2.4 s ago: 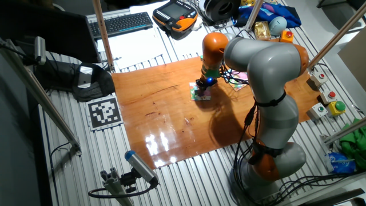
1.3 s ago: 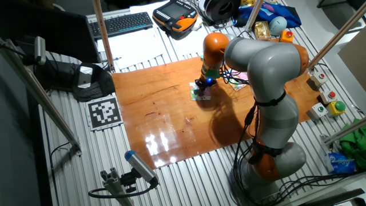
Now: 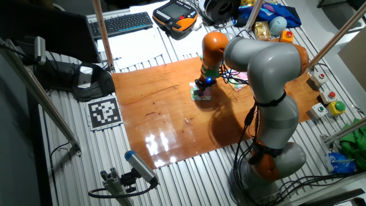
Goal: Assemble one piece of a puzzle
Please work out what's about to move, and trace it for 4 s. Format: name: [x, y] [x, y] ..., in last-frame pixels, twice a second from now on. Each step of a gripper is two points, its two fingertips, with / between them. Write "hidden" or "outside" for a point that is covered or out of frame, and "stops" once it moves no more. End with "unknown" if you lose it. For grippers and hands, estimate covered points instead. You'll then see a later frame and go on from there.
gripper: [203, 89]/[203, 89] [202, 90]/[202, 90] [202, 90]/[202, 90] [203, 89]/[203, 89] [206, 87]/[206, 87] [211, 86]/[211, 86] [212, 85]/[212, 85] stops

